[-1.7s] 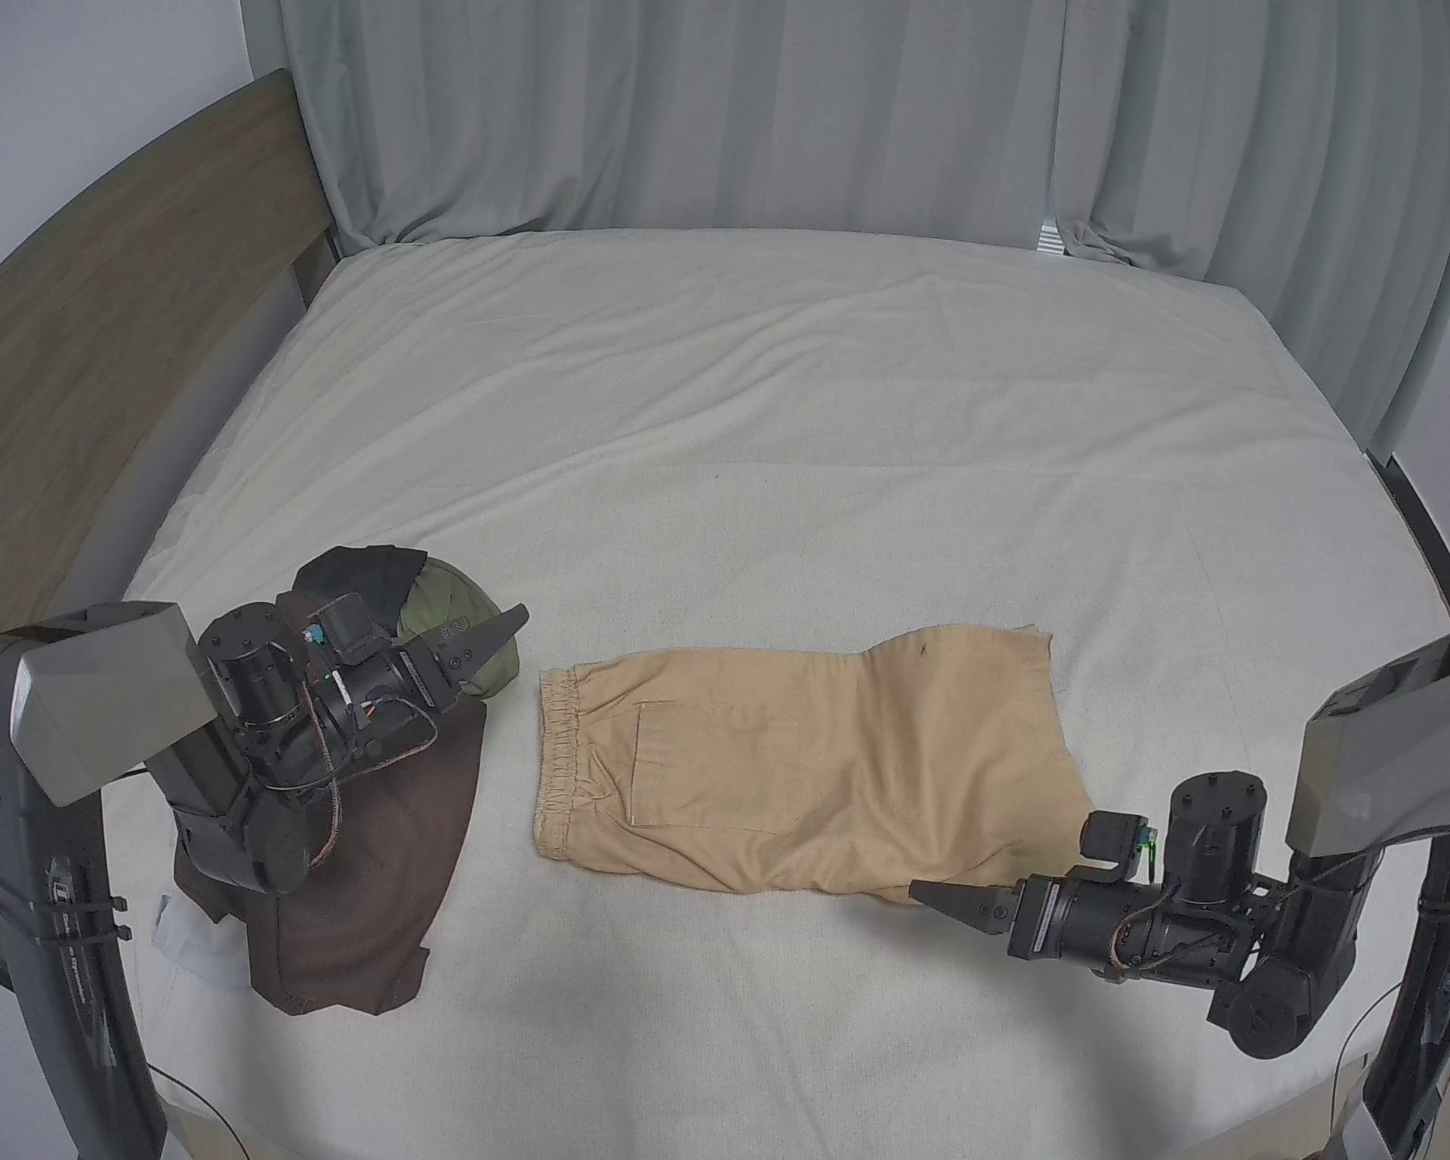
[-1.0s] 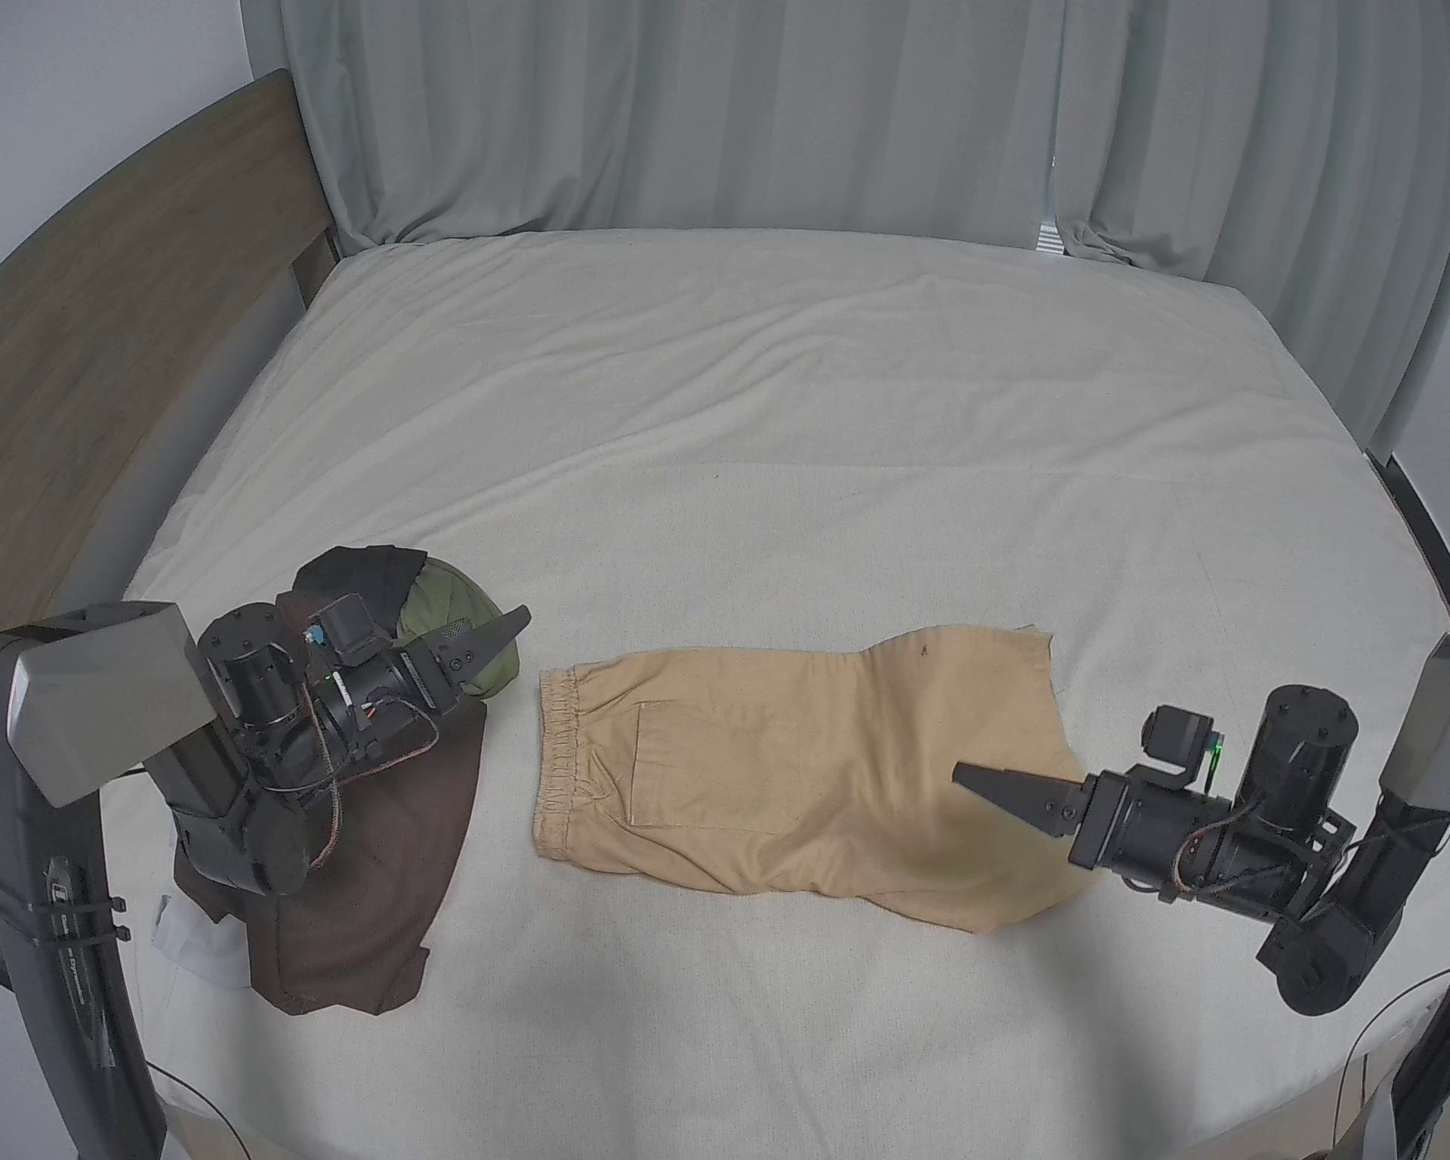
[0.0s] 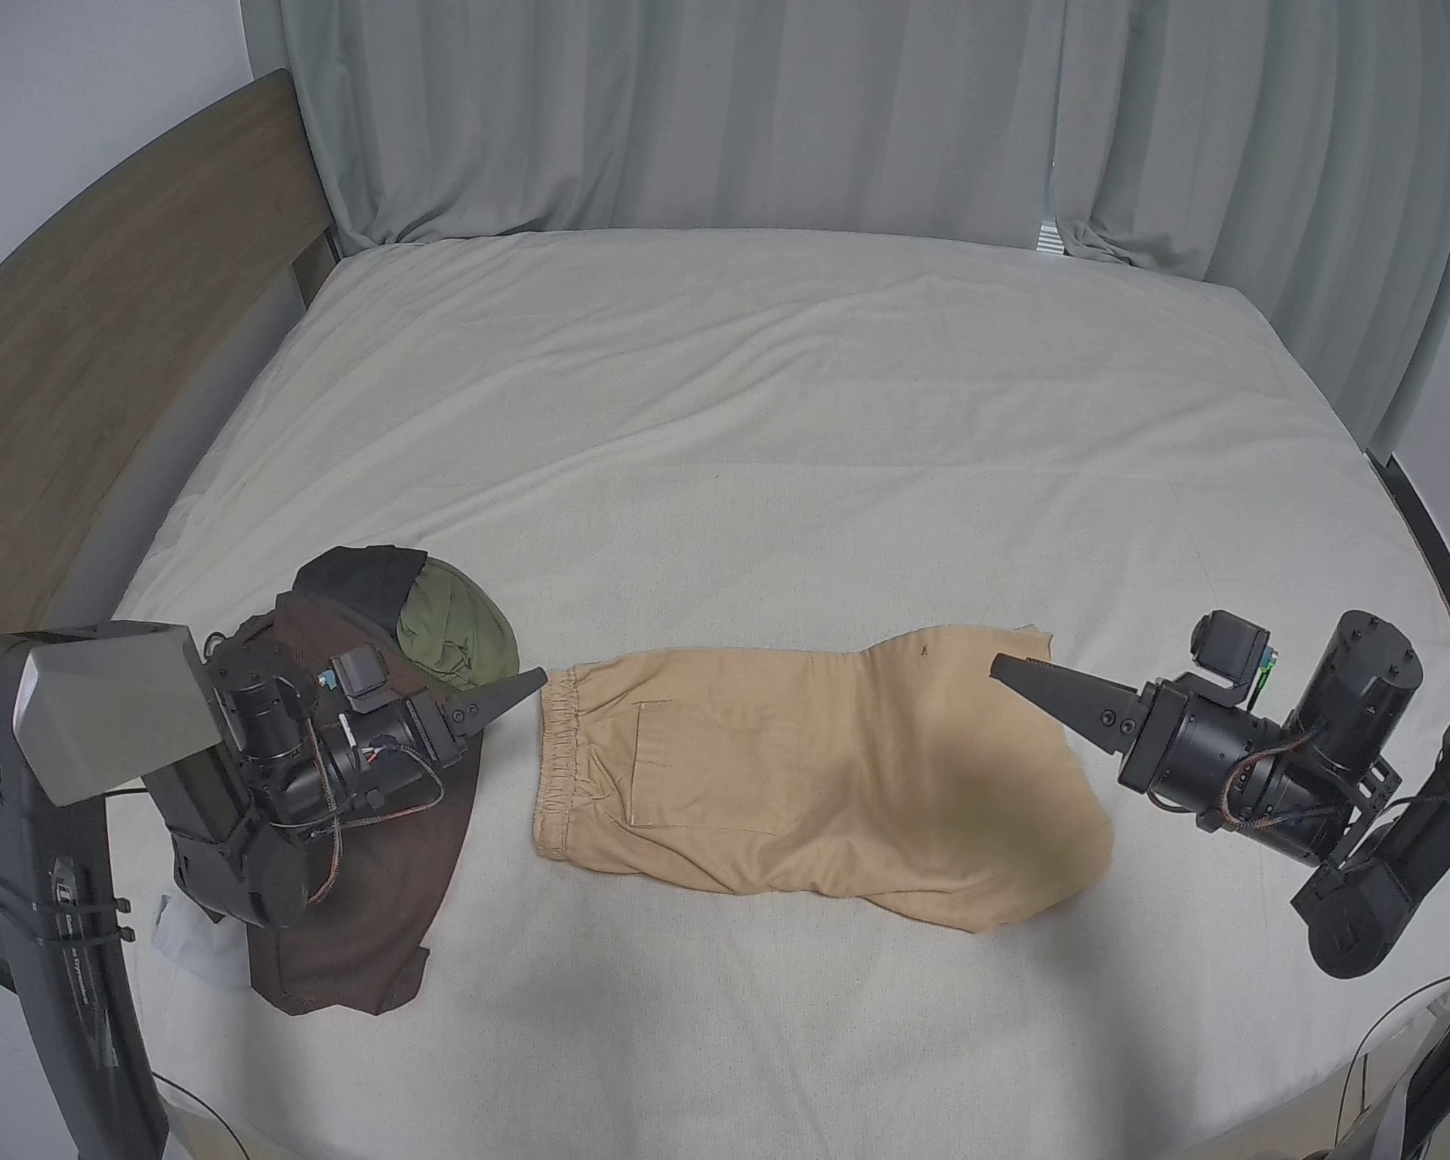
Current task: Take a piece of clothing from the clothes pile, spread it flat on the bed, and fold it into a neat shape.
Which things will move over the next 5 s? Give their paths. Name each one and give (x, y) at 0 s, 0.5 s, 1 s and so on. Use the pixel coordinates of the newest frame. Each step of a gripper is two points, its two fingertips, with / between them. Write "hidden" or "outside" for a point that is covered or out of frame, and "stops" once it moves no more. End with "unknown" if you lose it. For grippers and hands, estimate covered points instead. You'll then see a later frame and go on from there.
tan shorts: (834, 775) (834, 775) (834, 775) (834, 775) (834, 775) (836, 775) (833, 773) (823, 771) (802, 770) (765, 772) (720, 776)
robot's left gripper: (496, 689)/(539, 675) (519, 747)/(563, 731) (540, 800)/(589, 783) (573, 834)/(625, 819) (583, 793)/(629, 763) (603, 774)/(622, 762) (606, 772)/(613, 768) (582, 764)/(590, 761) (566, 751)/(573, 748) (515, 743)/(522, 741) (471, 740)/(477, 739)
robot's right gripper: (1002, 657)/(1031, 659) (1001, 662)/(1031, 663) (996, 669)/(1027, 670) (991, 674)/(1023, 675) (987, 679)/(1020, 679) (980, 688)/(1015, 686) (975, 700)/(1012, 696) (977, 704)/(1014, 700) (974, 712)/(1012, 708) (972, 719)/(1010, 714) (962, 735)/(1003, 725)

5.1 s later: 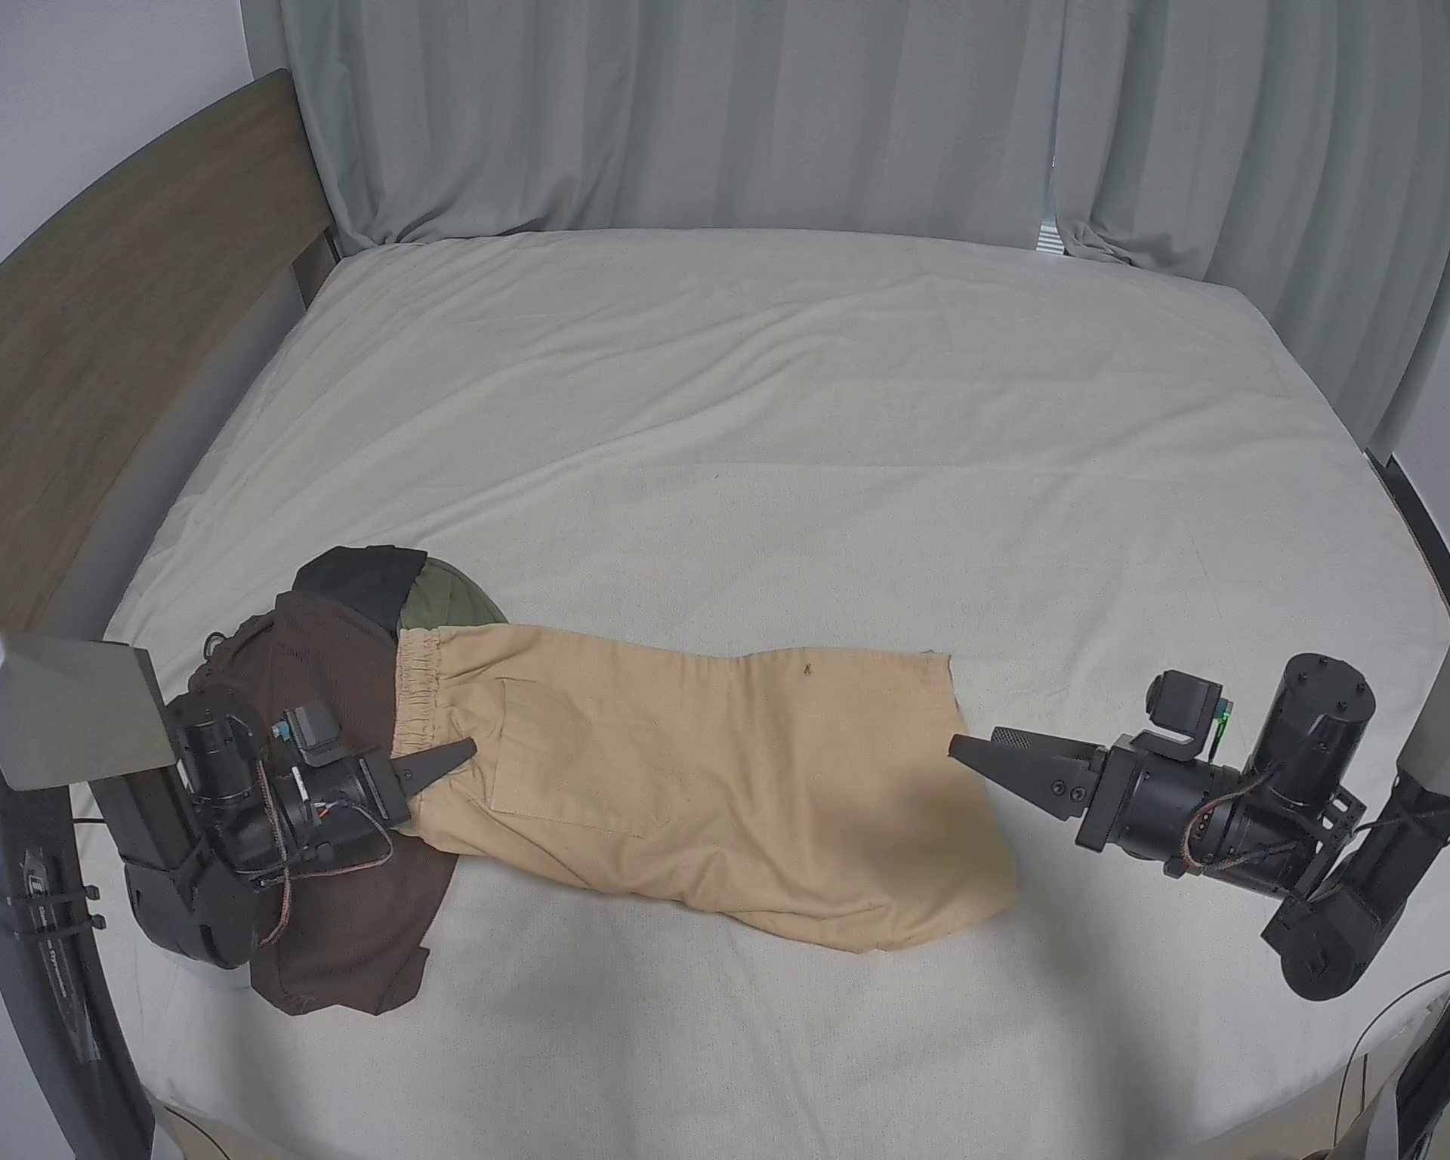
tan shorts: (711, 777) (689, 779) (727, 781) (764, 784) (786, 785) (804, 788) (816, 794) (825, 798) (828, 802) stops
robot's left gripper: (461, 745)/(468, 743) (446, 734)/(452, 733) (524, 728)/(532, 728) (612, 730)/(620, 731) (670, 736)/(679, 737) (717, 736)/(725, 737) (779, 740)/(788, 740) (820, 757)/(829, 757) (799, 769)/(858, 768) (771, 773)/(835, 770) (684, 737)/(748, 738)
robot's right gripper: (959, 737)/(1000, 727) (954, 743)/(997, 733) (955, 743)/(997, 733) (956, 742)/(998, 731) (960, 734)/(1002, 725) (963, 723)/(1004, 715) (981, 694)/(1022, 692) (1000, 670)/(1040, 673) (1003, 669)/(1043, 673) (999, 676)/(1039, 678) (989, 690)/(1030, 691)

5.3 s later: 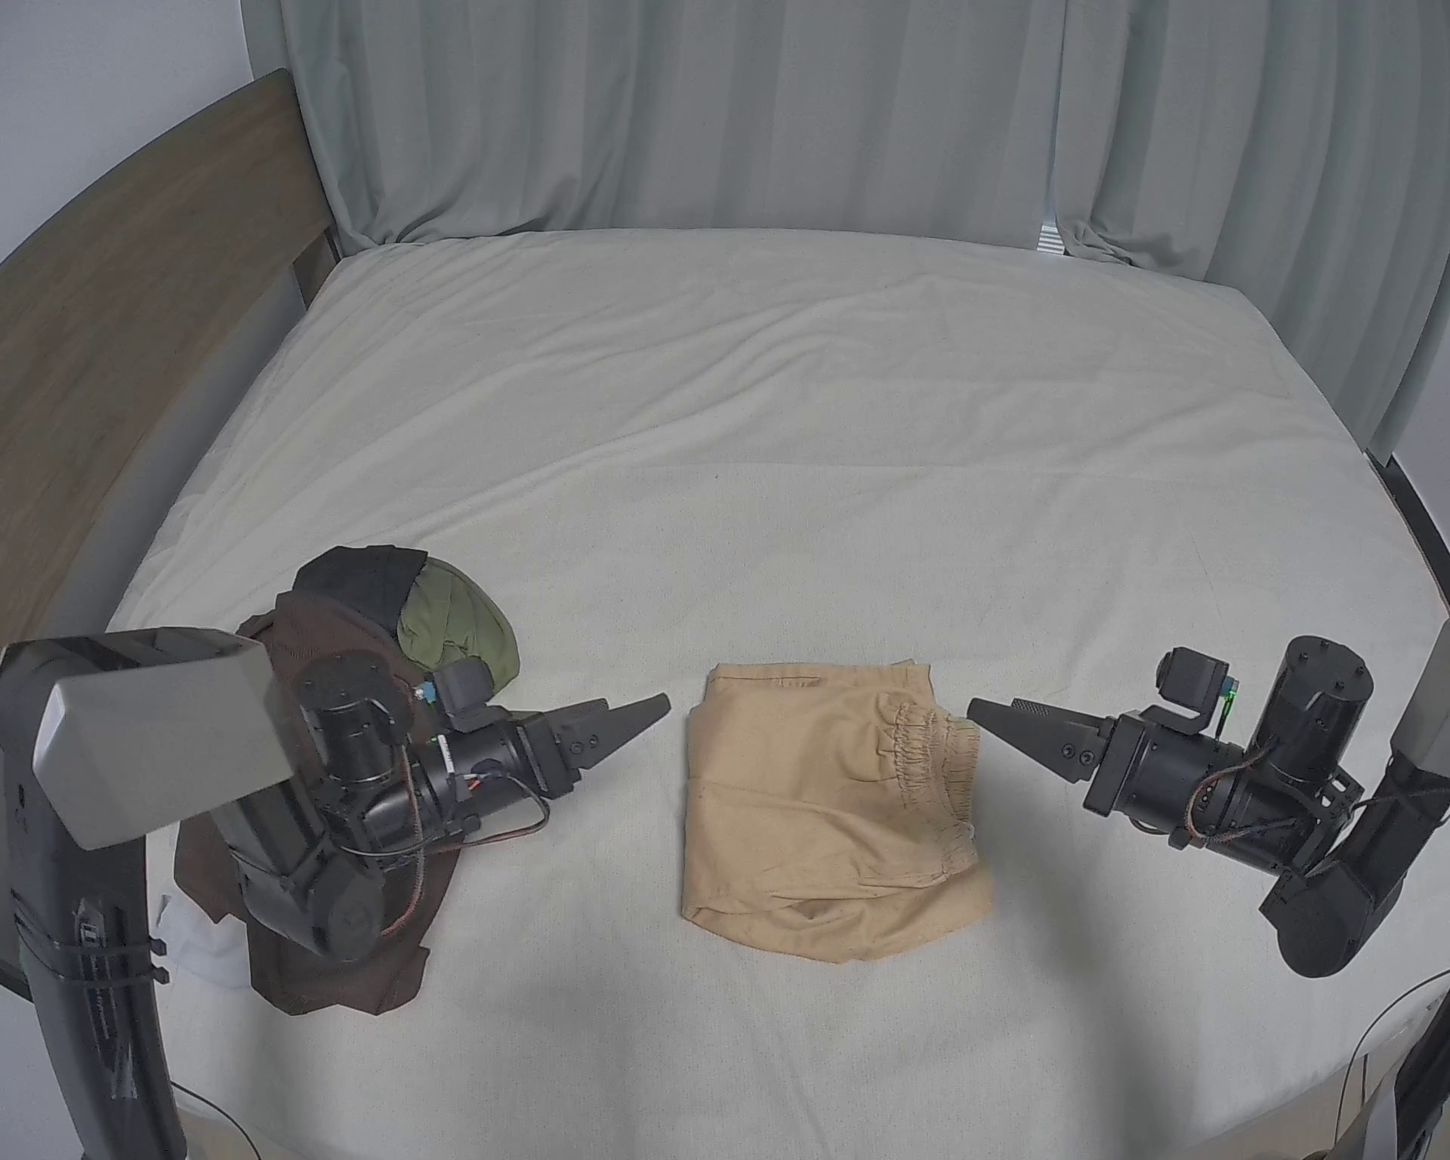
robot's left gripper: (610, 705)/(670, 706) (470, 659)/(537, 704) (382, 630)/(449, 691) (317, 617)/(388, 683) (323, 628)/(392, 698) (329, 635)/(398, 706) stops
robot's right gripper: (977, 701)/(1019, 699) (971, 708)/(1013, 705) (963, 726)/(1006, 720) (952, 765)/(1001, 762) (934, 820)/(995, 822) (925, 855)/(989, 862) (918, 865)/(978, 882) (868, 822)/(925, 856) (867, 825)/(918, 854) (886, 850)/(893, 854) (883, 849)/(890, 852)

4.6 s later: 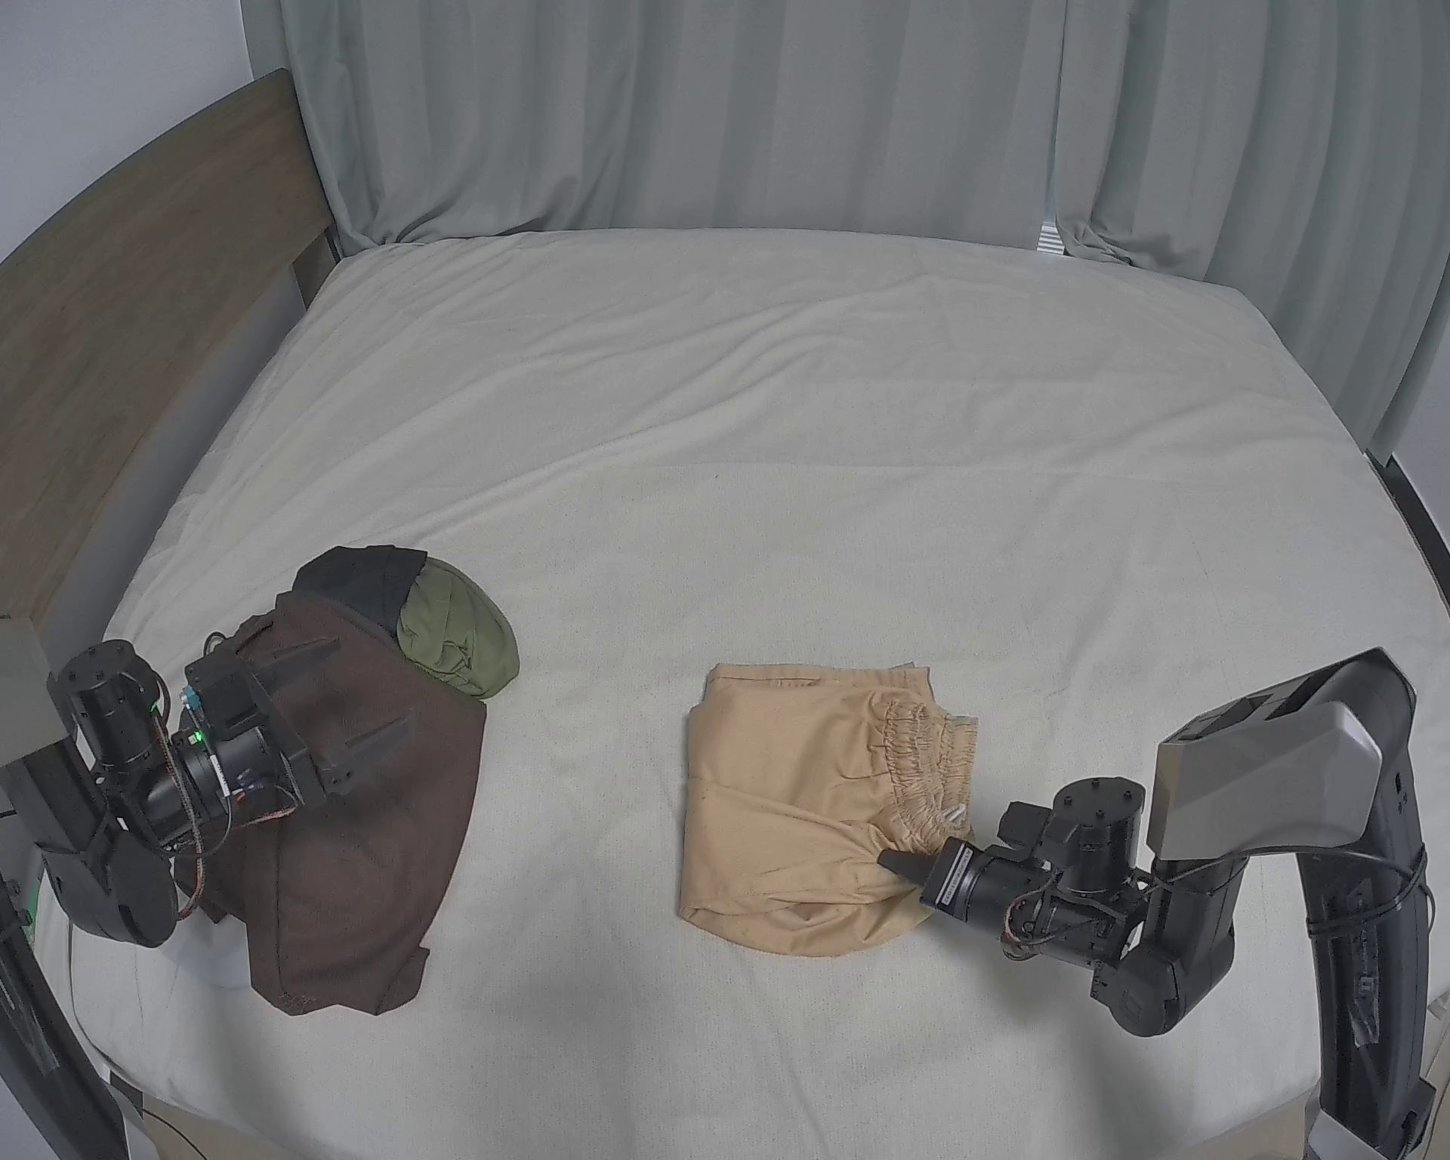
tan shorts: (825, 807) (821, 803) (817, 795) (816, 775) (817, 743) (820, 669) (822, 613) (824, 564) (833, 549) (816, 518) (804, 490)
robot's right gripper: (885, 851)/(892, 855) (882, 844)/(889, 847) (876, 813)/(882, 817) (871, 760)/(878, 764) (868, 714)/(875, 717) (875, 610)/(881, 614) (891, 545)/(895, 550) (882, 485)/(887, 491) (892, 480)/(896, 486) (871, 452)/(875, 458) (852, 419)/(856, 425)

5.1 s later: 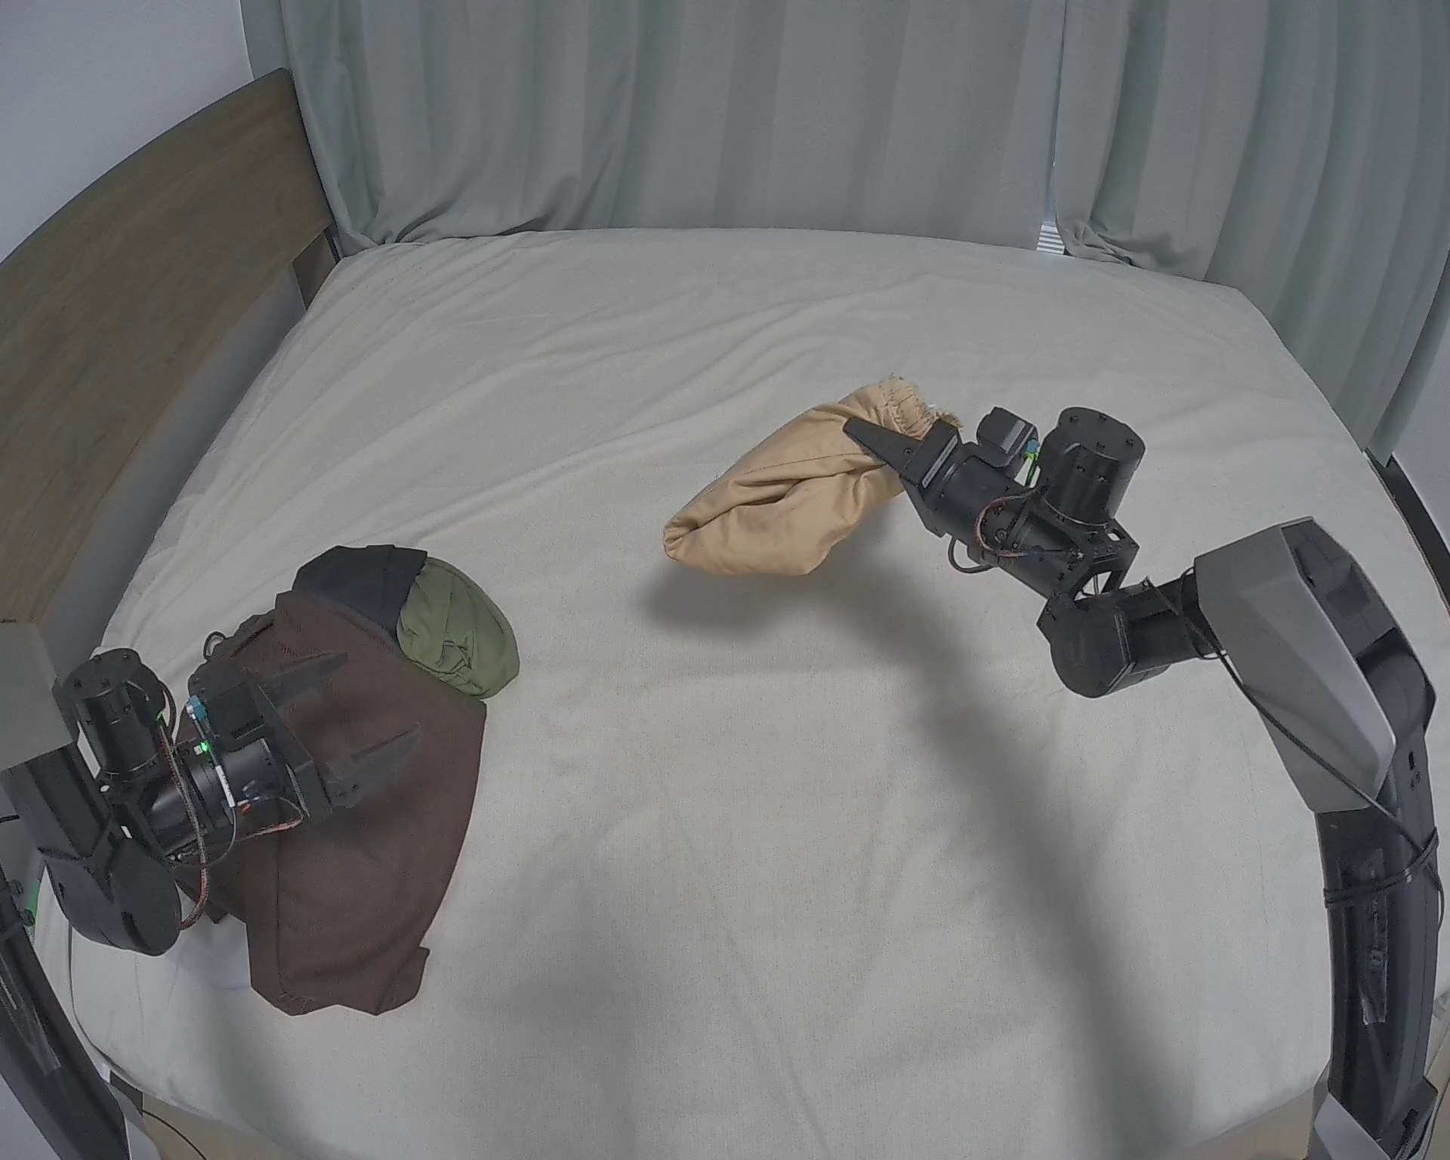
tan shorts: (802, 485) (810, 574) (820, 616) (826, 624) stops
robot's left gripper: (343, 655)/(411, 727) (345, 659)/(413, 731) (354, 668)/(422, 740) (355, 668)/(423, 740) (354, 664)/(422, 737) (356, 665)/(424, 738) (364, 673)/(432, 745) (374, 676)/(441, 750) (429, 700)/(497, 793) (473, 800)/(539, 951) (421, 845)/(491, 1023)
robot's right gripper: (853, 422)/(857, 428) (860, 561)/(864, 566) (884, 637)/(888, 641) (870, 674)/(912, 705) (803, 715)/(854, 736) (828, 570)/(863, 599) (863, 622)/(899, 647) (862, 656)/(899, 680) (945, 566)/(985, 584) (1166, 675)/(1229, 620) (1306, 828)/(1370, 735)

